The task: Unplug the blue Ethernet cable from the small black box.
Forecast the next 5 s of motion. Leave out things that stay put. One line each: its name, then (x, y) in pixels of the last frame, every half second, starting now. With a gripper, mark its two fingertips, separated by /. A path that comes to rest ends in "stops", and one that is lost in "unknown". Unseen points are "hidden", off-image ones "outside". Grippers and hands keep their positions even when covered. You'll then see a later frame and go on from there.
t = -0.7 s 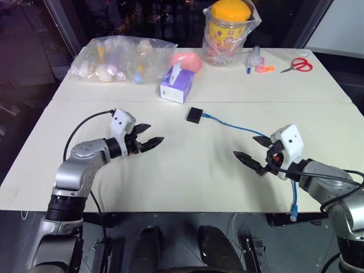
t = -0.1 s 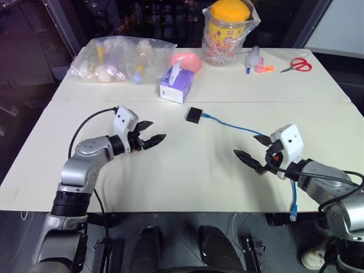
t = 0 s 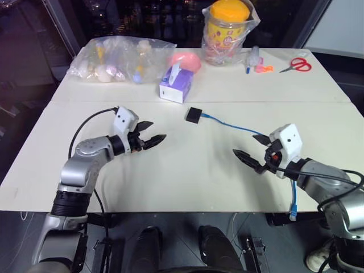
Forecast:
small black box: (195, 115) (191, 115) (188, 115) (186, 113) (189, 102) (191, 94) (196, 92) (203, 92) (208, 101) (202, 100) (201, 101)
blue Ethernet cable: (271, 140) (268, 140) (265, 140) (265, 136) (273, 119) (268, 123) (270, 132) (289, 130) (291, 141) (316, 149) (338, 162)
left gripper: (154, 123)/(167, 135) (152, 121)/(164, 135) (149, 120)/(161, 134) (154, 114)/(163, 127) (181, 95)/(184, 99) (191, 90)/(190, 93) (194, 87)/(193, 90) (200, 86)/(199, 90) (204, 96)/(203, 99) (200, 95)/(198, 99) (199, 97)/(199, 101)
right gripper: (233, 149)/(252, 136) (221, 139)/(235, 129) (210, 128)/(218, 122) (203, 115)/(205, 112) (210, 95)/(211, 91) (214, 97)/(218, 87) (215, 102)/(222, 92) (217, 89)/(219, 93) (218, 88)/(220, 92) (241, 95)/(243, 98) (260, 106)/(263, 107)

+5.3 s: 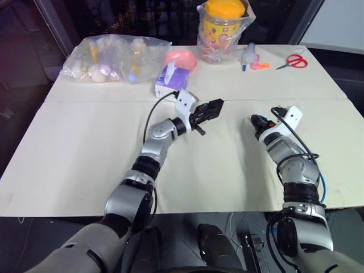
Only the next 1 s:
small black box: (214, 109) (213, 119) (212, 138)
blue Ethernet cable: (322, 179) (320, 185) (318, 185)
left gripper: (213, 105)/(216, 109) (209, 113)/(216, 121) (192, 113)/(206, 128)
right gripper: (251, 118)/(254, 115) (236, 129)/(253, 135) (241, 131)/(261, 133)

